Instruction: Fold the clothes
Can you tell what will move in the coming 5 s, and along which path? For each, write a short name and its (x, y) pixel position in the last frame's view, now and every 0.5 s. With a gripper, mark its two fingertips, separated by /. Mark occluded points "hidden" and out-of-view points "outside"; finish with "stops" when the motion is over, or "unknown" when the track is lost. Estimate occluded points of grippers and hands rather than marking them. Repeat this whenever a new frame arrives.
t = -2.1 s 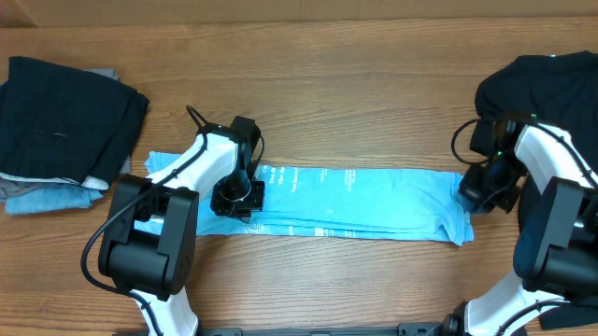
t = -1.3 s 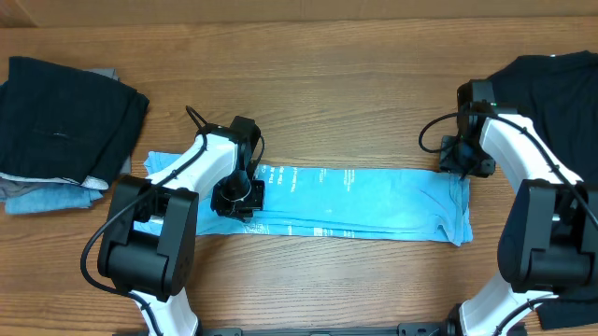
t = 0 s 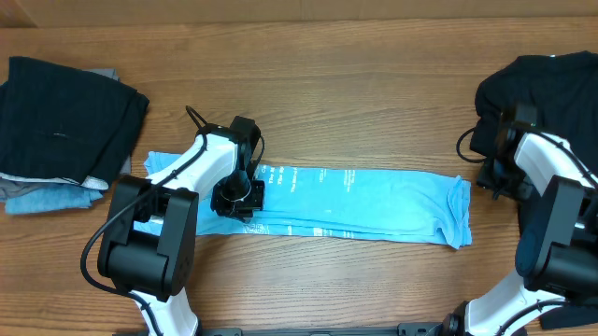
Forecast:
light blue t-shirt: (305, 202) (305, 202) (305, 203) (303, 204) (302, 202) (302, 200) (304, 200) (307, 196) (312, 191) (316, 187) (319, 186)
robot's left gripper: (244, 219)/(247, 219) (244, 219)/(247, 219) (244, 219)/(247, 219) (244, 219)/(247, 219) (246, 212)/(252, 212) (235, 165)/(255, 163) (173, 174)/(189, 168) (176, 170)/(191, 165) (180, 140)/(191, 136) (175, 112)/(192, 107) (145, 114)/(171, 104)
robot's right gripper: (492, 188)/(517, 197) (453, 156)/(477, 166) (461, 193)/(486, 205) (509, 182)/(535, 200) (467, 168)/(467, 168) (408, 177)/(408, 177) (421, 212)/(421, 212) (435, 214)/(435, 214) (440, 187)/(440, 187) (448, 167)/(452, 170) (447, 119)/(482, 144)

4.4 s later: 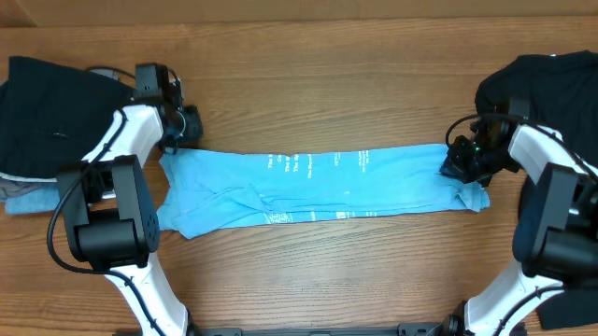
robot's left gripper: (185, 132)/(199, 128) (143, 108)/(170, 99) (121, 166)/(168, 149) (126, 239)/(178, 216) (160, 244)/(196, 207) (140, 239)/(175, 200) (194, 242)/(194, 218) (200, 230)/(199, 215) (197, 226)/(195, 213) (197, 223)/(196, 218) (199, 196)/(199, 196)
robot's right gripper: (443, 171)/(445, 172) (452, 123)/(479, 142) (447, 113)/(481, 138) (448, 107)/(482, 131) stops

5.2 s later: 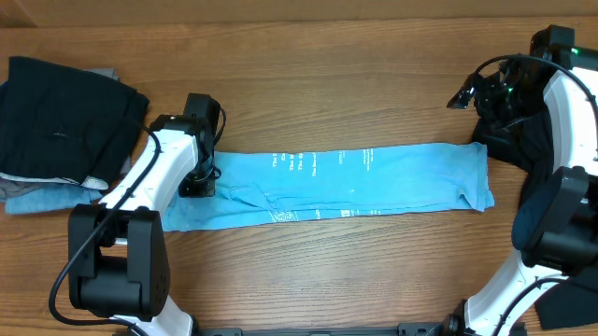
robot's left gripper: (199, 186)/(199, 186) (196, 173)/(196, 173) (190, 181)/(196, 156) (204, 196)/(204, 196) (203, 217)/(206, 214) (135, 170)/(170, 133) (128, 170)/(162, 132) stops
robot's right gripper: (448, 107)/(482, 131) (448, 107)/(482, 131) (448, 107)/(482, 131) (448, 107)/(482, 131) (448, 107)/(482, 131) (448, 107)/(482, 131) (448, 107)/(482, 131) (478, 147)/(501, 156) (469, 168)/(494, 175) (461, 176)/(462, 176) (470, 138)/(471, 138)

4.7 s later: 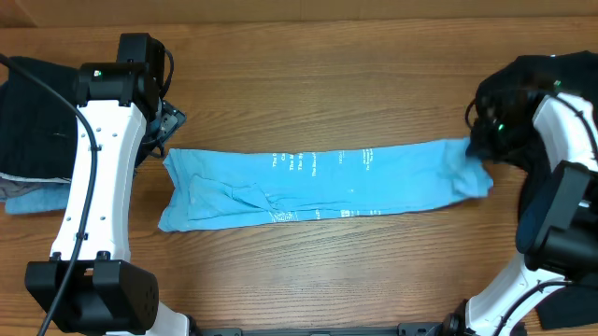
light blue t-shirt: (320, 184) (314, 182) (279, 185) (268, 185) stops
robot's right gripper: (468, 155)/(469, 155) (441, 139)/(442, 140) (342, 148)/(343, 148) (285, 165)/(286, 165) (268, 151)/(289, 148) (308, 150)/(324, 148) (298, 186)/(298, 186) (302, 182)/(303, 182) (298, 184)/(298, 184) (287, 186)/(287, 186) (259, 196)/(261, 195)

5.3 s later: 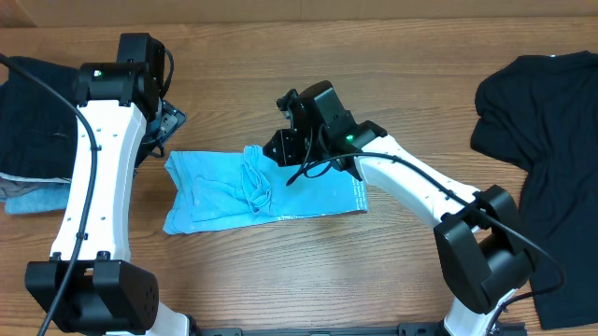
robot's right gripper: (265, 152)/(267, 152) (256, 184)/(256, 184) (238, 195)/(238, 195) (267, 136)/(267, 136) (252, 152)/(257, 151) (272, 157)/(274, 157) (251, 199)/(251, 199) (241, 214)/(241, 214) (253, 136)/(253, 136) (249, 161)/(250, 161) (295, 107)/(303, 108)

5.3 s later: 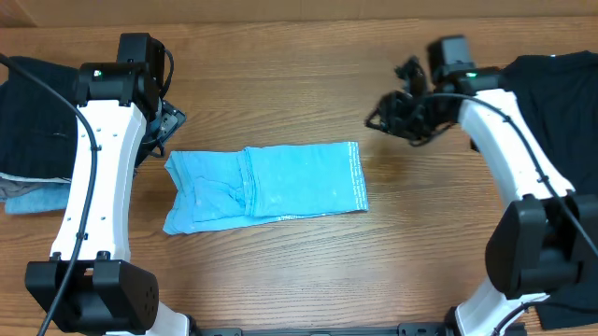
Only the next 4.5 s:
light blue t-shirt: (263, 186) (263, 186) (263, 186) (263, 186) (285, 181) (307, 177) (324, 174) (301, 181) (278, 189) (269, 187)
robot's right gripper: (370, 127)/(388, 132) (382, 167)/(406, 167) (368, 179)/(385, 177) (343, 188)/(358, 184) (335, 194)/(339, 192) (378, 171)/(379, 171) (417, 145)/(417, 145) (354, 153)/(355, 153) (300, 178)/(301, 177) (293, 174)/(294, 174)

